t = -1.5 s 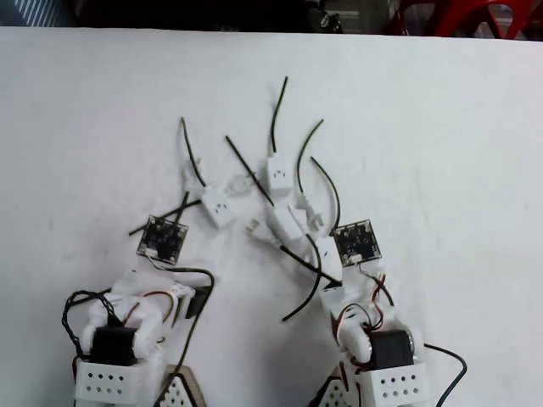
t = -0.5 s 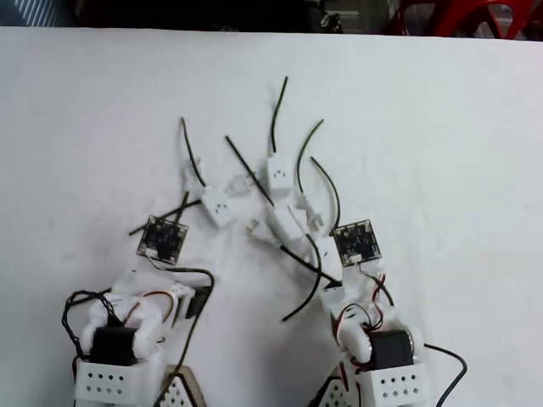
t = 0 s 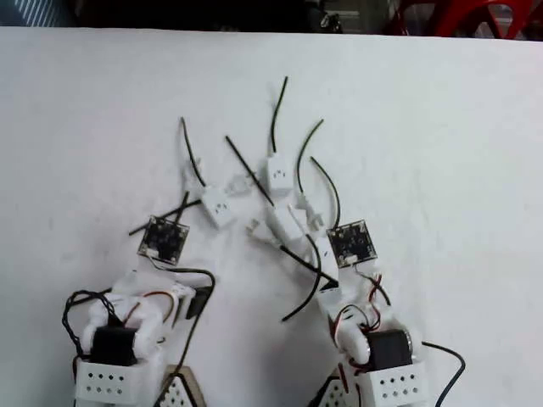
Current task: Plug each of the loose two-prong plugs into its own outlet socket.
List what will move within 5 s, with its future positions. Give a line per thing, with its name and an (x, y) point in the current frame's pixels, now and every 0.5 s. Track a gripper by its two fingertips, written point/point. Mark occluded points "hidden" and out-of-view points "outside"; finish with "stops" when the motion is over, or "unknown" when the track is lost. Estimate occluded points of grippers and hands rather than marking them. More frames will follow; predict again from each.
white plug with curved black cord: (311, 213) hidden hidden (311, 213) (311, 213) (311, 213) (311, 213) (311, 213) (304, 181) (286, 197) (268, 213)
left gripper: (160, 262)/(168, 264) (147, 259)/(156, 260) (135, 256)/(145, 257) (126, 254)/(136, 254) (126, 254)/(136, 254) (126, 254)/(136, 254) (126, 254)/(136, 254) (126, 254)/(136, 254) (120, 247)/(132, 248) (139, 234)/(159, 243) (158, 222)/(186, 239)
right gripper: (337, 263)/(345, 261) (329, 232)/(343, 228) (322, 200)/(340, 194) (307, 174)/(333, 164) (294, 201)/(318, 192) (301, 211)/(324, 203) (301, 211)/(322, 203) (303, 211)/(317, 205) (297, 181)/(311, 176) (278, 199)/(292, 191) (258, 217)/(272, 207)

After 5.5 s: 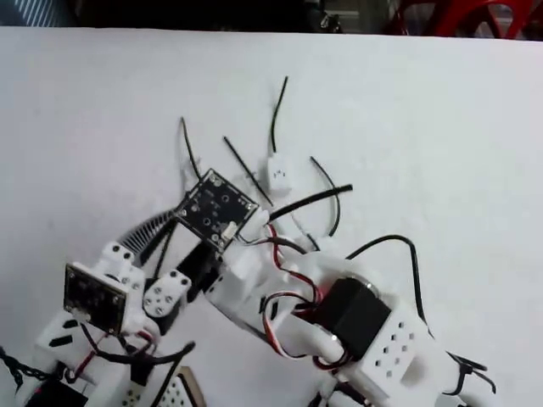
white plug with curved black cord: (250, 229) (284, 203) (316, 197) (324, 199) (327, 200) (327, 200) (334, 199) (334, 199) (334, 199) (311, 207) (270, 217)
white socket with black cord: hidden (197, 271) (197, 271) (197, 271) (194, 269) (195, 259) (197, 258) (197, 258) (205, 253) stops
left gripper: (176, 209)/(214, 235) (145, 212)/(181, 226) (171, 230)/(194, 256) (174, 246)/(192, 276) (172, 243)/(190, 277) (182, 234)/(200, 268) (186, 243)/(200, 274) (185, 245)/(199, 273) (189, 237)/(207, 263) (157, 217)/(185, 239) (116, 205)/(150, 215)
right gripper: (239, 235)/(253, 223) (273, 209)/(288, 199) (307, 201)/(323, 195) (313, 203)/(329, 198) (316, 204)/(332, 199) (316, 204)/(332, 199) (323, 203)/(339, 198) (323, 203)/(339, 198) (323, 203)/(339, 198) (301, 212)/(316, 205) (261, 223)/(275, 214)

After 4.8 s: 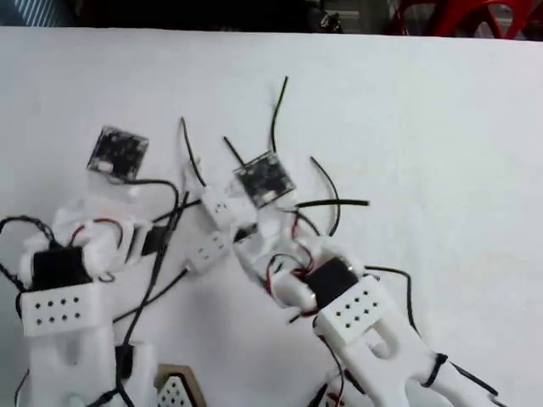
white plug with curved black cord: (276, 219) (261, 215) (247, 212) (232, 209) (226, 217) (222, 225) (221, 222) (276, 158) (355, 104) (386, 103) (388, 112)
white socket with black cord: (207, 252) (207, 252) (207, 252) (207, 252) (207, 252) (207, 252) (209, 246) (249, 179) (321, 116) (361, 110) (372, 119)
left gripper: (116, 202)/(152, 213) (117, 209)/(148, 217) (117, 216)/(143, 222) (118, 224)/(139, 226) (118, 224)/(139, 226) (118, 224)/(139, 226) (118, 224)/(139, 226) (115, 224)/(136, 227) stops
right gripper: (266, 225)/(281, 215) (253, 221)/(267, 212) (239, 217)/(253, 208) (225, 214)/(238, 204) (219, 222)/(232, 212) (215, 229)/(228, 220) (214, 226)/(227, 217) (268, 163)/(282, 155) (348, 106)/(363, 104) (378, 97)/(400, 99) (358, 110)/(385, 111)

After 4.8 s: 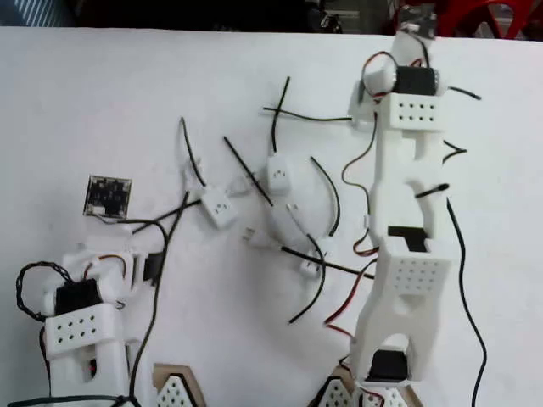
white socket with black cord: (278, 174) (278, 174) (278, 174) (278, 174) (278, 174) (278, 174) (278, 174) (280, 168) (283, 159) stops
white socket with straight black cord: (284, 224) hidden hidden hidden hidden hidden (284, 220) (288, 202) (296, 187) stops
white plug with straight black cord: (262, 239) (262, 239) (262, 239) (262, 239) (262, 239) (262, 239) hidden (275, 222) (287, 202) stops
white plug with curved black cord: (298, 219) (298, 219) (298, 219) (298, 219) (298, 219) (298, 219) (301, 216) (316, 206) (328, 198) stops
left gripper: (113, 226)/(133, 228) (109, 226)/(130, 228) (105, 226)/(126, 228) (102, 226)/(122, 227) (95, 227)/(115, 227) stops
right gripper: (380, 101)/(407, 103) (325, 124)/(351, 122) (270, 148)/(295, 140) (216, 171)/(238, 159) (214, 209)/(237, 196) (238, 231)/(260, 217) (265, 241)/(285, 230) (287, 220)/(309, 213) (302, 204)/(325, 199) (317, 188)/(341, 187) (321, 176)/(345, 172)

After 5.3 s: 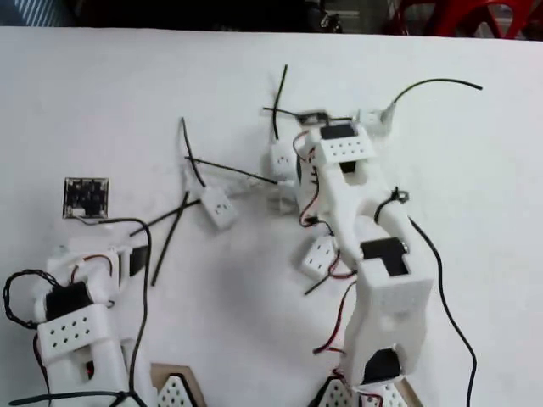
white socket with black cord: (283, 159) (283, 159) (283, 159) (283, 157) (285, 145) stops
white socket with straight black cord: (297, 192) (297, 192) (297, 192) (299, 184) (300, 172) stops
white plug with straight black cord: (287, 203) (287, 203) (287, 203) (290, 197) (301, 188) (314, 202) (322, 209) stops
white plug with curved black cord: (331, 198) (333, 198) (333, 198) (340, 190) (352, 188) (380, 187) (388, 203) (389, 216) (394, 219) stops
right gripper: (317, 203)/(342, 198) (326, 202)/(350, 194) (327, 202)/(346, 191) (334, 194)/(347, 186) (345, 186)/(358, 177) (374, 178)/(389, 170) (390, 172)/(413, 161) (390, 193)/(412, 178) (391, 216)/(406, 197) (394, 231)/(395, 206) (391, 237)/(393, 212)

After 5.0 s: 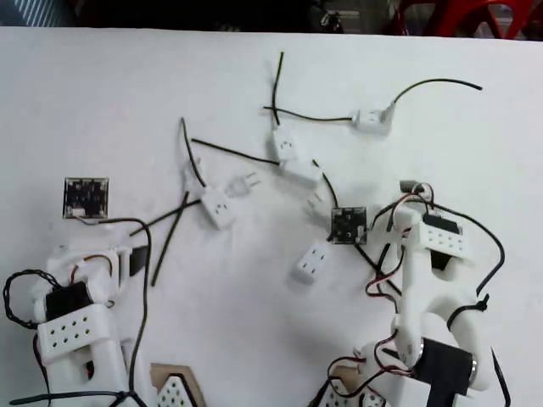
white plug with curved black cord: (396, 222) (396, 226) (397, 230) (394, 233) (390, 231) (387, 227) (409, 224) (419, 226) (409, 233) (404, 238) (405, 233)
right gripper: (391, 237)/(393, 212) (394, 237)/(395, 220) (396, 237)/(397, 224) (393, 239)/(396, 225) (389, 237)/(393, 224) (386, 233)/(389, 220) (405, 230)/(412, 218) (413, 231)/(423, 220) (404, 238)/(414, 228) (399, 243)/(410, 233) (400, 238)/(411, 228)

